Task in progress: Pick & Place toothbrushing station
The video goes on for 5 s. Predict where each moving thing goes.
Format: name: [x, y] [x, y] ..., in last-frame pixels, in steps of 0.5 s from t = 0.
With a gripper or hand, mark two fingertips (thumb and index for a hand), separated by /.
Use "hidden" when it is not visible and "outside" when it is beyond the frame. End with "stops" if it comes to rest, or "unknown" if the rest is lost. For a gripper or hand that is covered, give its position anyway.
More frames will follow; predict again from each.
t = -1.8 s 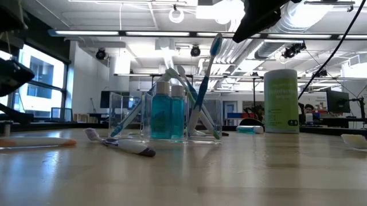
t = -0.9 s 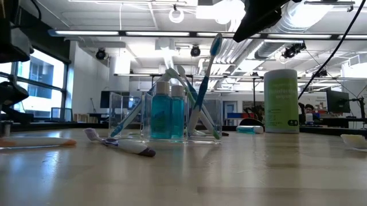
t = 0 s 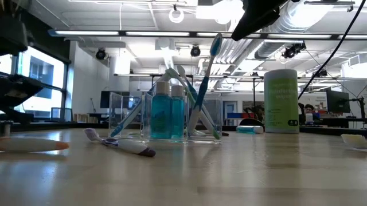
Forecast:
orange and white toothbrush: [32, 145] [5, 47] [51, 17] [89, 4] [112, 3] [124, 2] hidden [162, 77] [188, 53] [221, 23] [249, 20]
robot's left gripper: outside outside outside outside outside outside outside outside/[140, 4] outside/[109, 6] [119, 34]/[101, 49] [122, 63]/[90, 83]
robot's right gripper: [243, 25]/[235, 39] [213, 2]/[213, 22] outside/[155, 8] outside/[129, 8] outside/[129, 11] outside/[128, 6] outside outside outside outside outside

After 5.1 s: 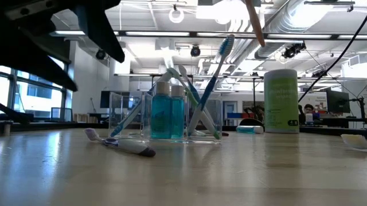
orange and white toothbrush: [255, 21] [222, 32] [214, 49] [206, 65] [198, 82] [194, 88] stops
purple and white toothbrush: [121, 144] [121, 144] [121, 144] [121, 144] [121, 144] [121, 144] [121, 144] [121, 144] [123, 145] [120, 144] [100, 142]
blue and white toothbrush: [210, 87] [210, 87] [206, 87] [201, 86] [197, 86] stops
robot's left gripper: [125, 60]/[83, 86] [116, 24]/[71, 27] [135, 16]/outside [131, 50]/[108, 26] [102, 38]/outside [107, 65]/[81, 39] [78, 110]/[54, 110] [93, 114]/[79, 118] [101, 136]/[86, 147] [94, 144]/[85, 150] [56, 142]/[55, 142]
robot's right gripper: outside outside [210, 12]/[210, 13] [201, 48]/[201, 49] [201, 49]/[202, 56] [212, 20]/[211, 36] [223, 10]/[218, 29] [224, 14]/[219, 32] [224, 16]/[219, 34] stops

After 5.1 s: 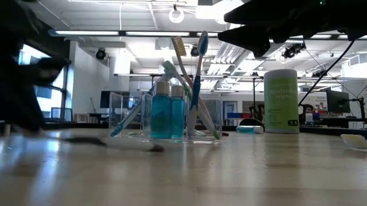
purple and white toothbrush: [96, 142] [112, 13] hidden hidden hidden hidden hidden [244, 26] [253, 36] [269, 32] [263, 36]
robot's left gripper: [44, 130]/[43, 130] [68, 17]/[67, 17] outside outside outside [32, 16]/[31, 16] outside outside outside outside outside
robot's right gripper: [224, 18]/[219, 36] [224, 18]/[219, 36] [225, 22]/[220, 39] [225, 23]/[220, 40] [225, 24]/[220, 41] [228, 20]/[220, 39] outside outside outside outside/[210, 15] outside/[213, 6]

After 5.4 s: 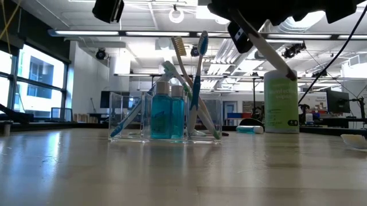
purple and white toothbrush: [258, 39] [259, 39] [229, 37] [213, 29] [208, 38] [207, 36] [205, 35] [204, 34] [201, 39] [198, 45] [198, 47]
robot's left gripper: outside outside outside outside outside outside outside outside outside [131, 28]/[127, 28] [120, 48]/[110, 41]
robot's right gripper: [214, 2]/[213, 4] [215, 1]/[213, 4] outside outside [195, 8]/[195, 10] [195, 9]/[195, 10] [195, 9]/[195, 10] [194, 5]/[194, 6] [189, 19]/[189, 20] [188, 26]/[188, 28] [188, 29]/[188, 30]

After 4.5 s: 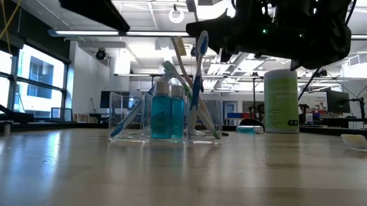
orange and white toothbrush: [194, 88] [194, 88] [196, 88] [200, 86] [204, 85] [207, 84] stops
purple and white toothbrush: [198, 45] [198, 47] [197, 78] [196, 84] [196, 90] [195, 95] stops
robot's left gripper: [131, 28]/[127, 28] [120, 48]/[110, 41] [123, 49]/[111, 40] [121, 48]/[109, 39] [120, 49]/[108, 40] [120, 60]/[107, 49] [113, 50]/[97, 38] [113, 50]/[96, 38] [112, 51]/[97, 37] [112, 52]/[97, 38] [108, 51]/[92, 35]
robot's right gripper: [188, 26]/[188, 28] [188, 29]/[188, 30] [185, 57]/[185, 58] [185, 67]/[185, 68] [185, 77]/[186, 78] [187, 59]/[189, 67] [198, 32]/[198, 42] [217, 44]/[216, 52] [291, 49]/[283, 71] outside [343, 89]/[351, 106]

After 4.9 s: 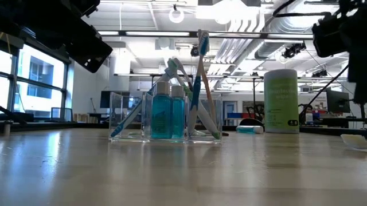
orange and white toothbrush: [355, 142] [355, 142] [354, 142] [351, 143] [332, 107] [305, 42] [284, 28] [267, 22] [250, 29] [245, 29] [244, 29]
hand on the left: outside outside outside outside [29, 81]/[30, 84] [32, 79]/[34, 82] outside outside outside outside [142, 90]/[143, 94]
hand on the right: outside outside outside [24, 93]/[20, 98] [34, 89]/[30, 93] [45, 87]/[40, 91] [57, 94]/[52, 98] [55, 92]/[50, 96] [64, 94]/[60, 99] [84, 100]/[79, 104] outside
robot's left gripper: [111, 52]/[96, 37] [103, 48]/[86, 32] [103, 47]/[84, 31] [103, 47]/[84, 31] [107, 36]/[89, 17] [111, 22]/outside outside outside outside outside outside
robot's right gripper: [353, 82]/[360, 101] [366, 131]/outside [356, 152]/[364, 157] [350, 155]/[351, 155] [307, 116]/[307, 116] [249, 3]/[248, 4] outside outside outside outside outside

